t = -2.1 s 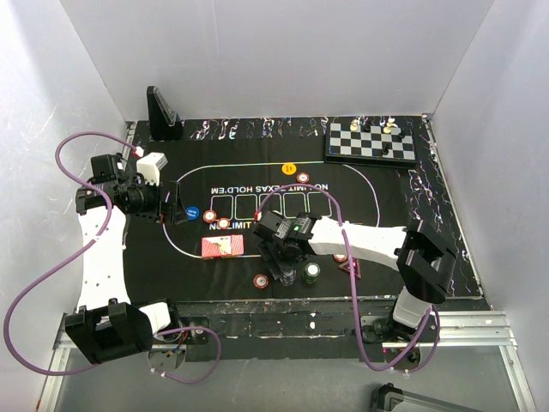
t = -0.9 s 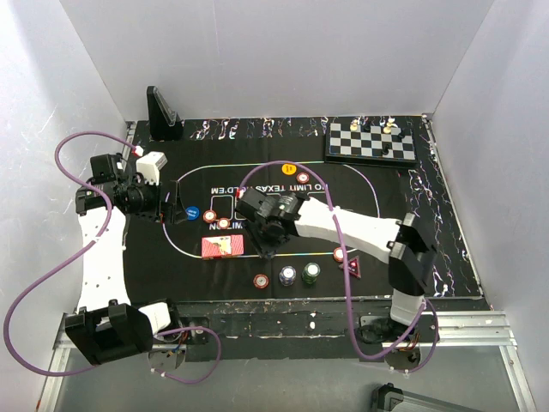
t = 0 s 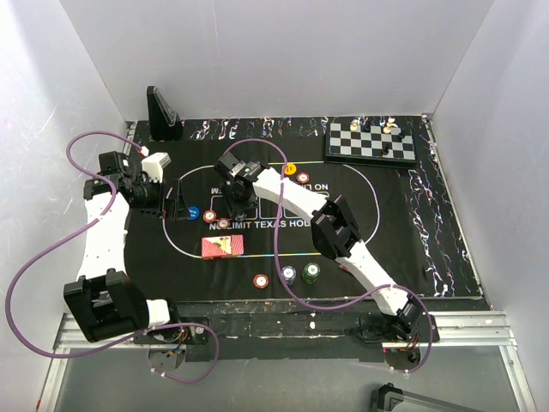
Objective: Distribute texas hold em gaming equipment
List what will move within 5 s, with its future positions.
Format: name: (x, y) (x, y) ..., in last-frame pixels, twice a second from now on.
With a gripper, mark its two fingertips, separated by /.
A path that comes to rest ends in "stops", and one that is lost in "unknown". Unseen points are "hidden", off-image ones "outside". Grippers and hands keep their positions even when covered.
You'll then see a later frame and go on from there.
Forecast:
blue and white poker chip: (240, 215) (233, 213) (231, 219) (230, 227) stops
blue and white poker chip: (287, 275) (287, 275) (287, 275) (287, 275) (287, 275) (287, 275) (287, 275) (287, 275) hidden hidden (319, 171)
right gripper: (233, 216)/(247, 213) (227, 213)/(241, 210) (229, 207)/(247, 203) (240, 210)/(266, 202) (275, 273)/(301, 260) (274, 283)/(300, 269) (277, 285)/(297, 274) (281, 283)/(295, 275) (284, 263)/(297, 256) (294, 226)/(307, 222) (307, 188)/(320, 186)

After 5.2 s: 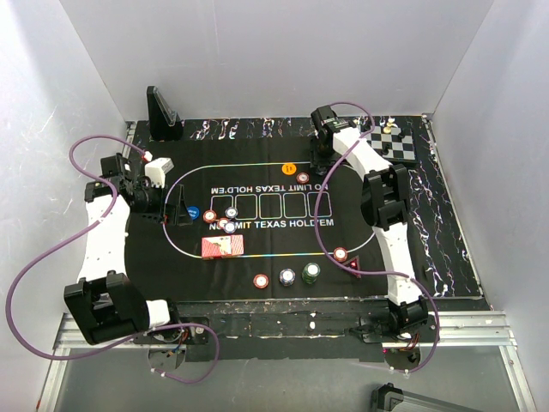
right gripper: (313, 170)/(327, 169) (310, 163)/(329, 162) (307, 156)/(331, 156) (293, 203)/(322, 196) (283, 268)/(309, 254) (277, 281)/(301, 267) (280, 283)/(296, 272) (285, 286)/(298, 276) (284, 283)/(296, 275) (302, 232)/(315, 229) (345, 236)/(359, 236)

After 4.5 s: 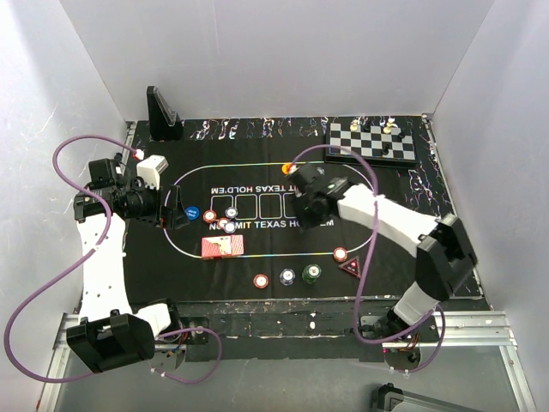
green poker chip: (313, 272) (313, 272) (313, 272) (313, 272) (313, 272) (313, 272) (313, 272) (313, 272) (312, 271) (302, 258) (261, 225)
right gripper: (304, 229)/(317, 226) (346, 237)/(360, 236) (350, 243)/(365, 244) (346, 239)/(368, 240) (335, 234)/(365, 235) (305, 255)/(333, 247) (301, 275)/(326, 263) (301, 275)/(324, 267) (304, 274)/(319, 268) (294, 259)/(309, 255) (253, 227)/(268, 222)

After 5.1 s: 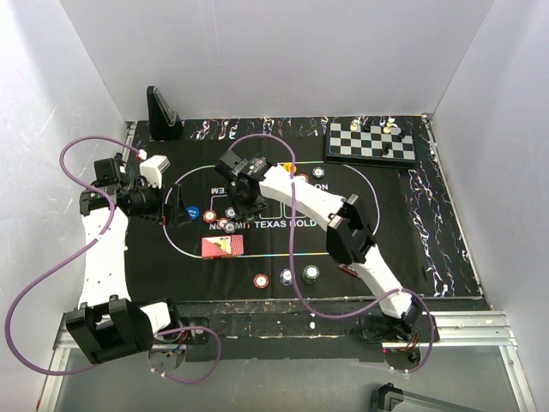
green poker chip: (250, 216) (248, 221) (244, 224) stops
green poker chip: (311, 273) (311, 273) (311, 273) (311, 273) (311, 273) (311, 273) (311, 273) (311, 273) (309, 266) hidden (294, 187)
right gripper: (242, 218)/(256, 213) (240, 220)/(254, 217) (234, 224)/(253, 218) (238, 225)/(264, 214) (262, 231)/(290, 221) (293, 264)/(322, 254) (299, 274)/(324, 265) (302, 277)/(320, 271) (301, 269)/(316, 265) (301, 226)/(315, 223) (291, 195)/(304, 193)

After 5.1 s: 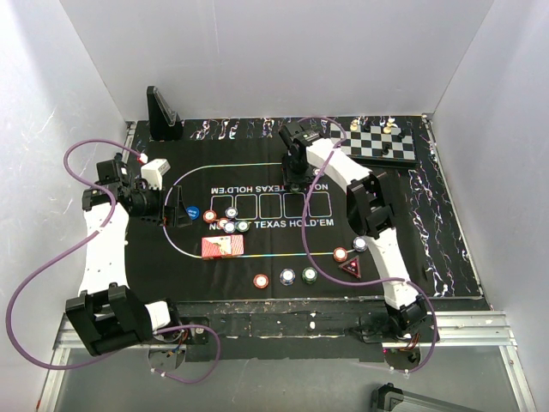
green poker chip: (294, 187) (287, 183) (287, 186) (287, 197) stops
green poker chip: (310, 275) (310, 275) (310, 275) (310, 275) (310, 275) (310, 275) (310, 275) (310, 275) hidden (349, 236) (364, 240)
right gripper: (287, 188)/(301, 186) (281, 183)/(294, 181) (276, 180)/(300, 179) (275, 187)/(302, 183) (285, 245)/(314, 236) (293, 282)/(321, 271) (298, 281)/(319, 273) (302, 279)/(317, 273) (308, 269)/(322, 264) (333, 243)/(347, 242) (358, 238)/(371, 239)

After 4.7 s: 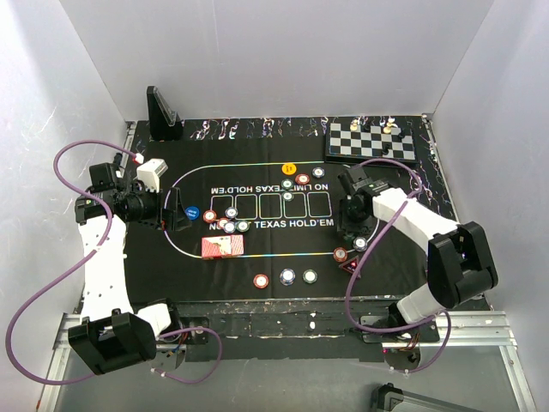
green poker chip: (349, 236) (371, 242) (371, 254) (371, 259) stops
red playing card box: (222, 246) (222, 246) (222, 246) (222, 246) (222, 246) (222, 246) (222, 246) (222, 246) (224, 248) (229, 234) (237, 216)
left gripper: (190, 226)/(185, 209) (191, 228)/(186, 212) (192, 231)/(188, 215) (196, 238)/(193, 221) (196, 254)/(190, 241) (197, 261)/(194, 246) (198, 262)/(198, 244) (200, 265)/(200, 244) (202, 264)/(200, 245) (207, 251)/(204, 235) (211, 235)/(207, 223)
right gripper: (342, 235)/(356, 235) (364, 240)/(377, 242) (364, 251)/(379, 255) (357, 252)/(382, 263) (326, 236)/(355, 242) (300, 233)/(329, 234) (290, 233)/(317, 233) (288, 233)/(313, 233) (287, 233)/(312, 233) (278, 230)/(302, 230) (268, 225)/(288, 227)

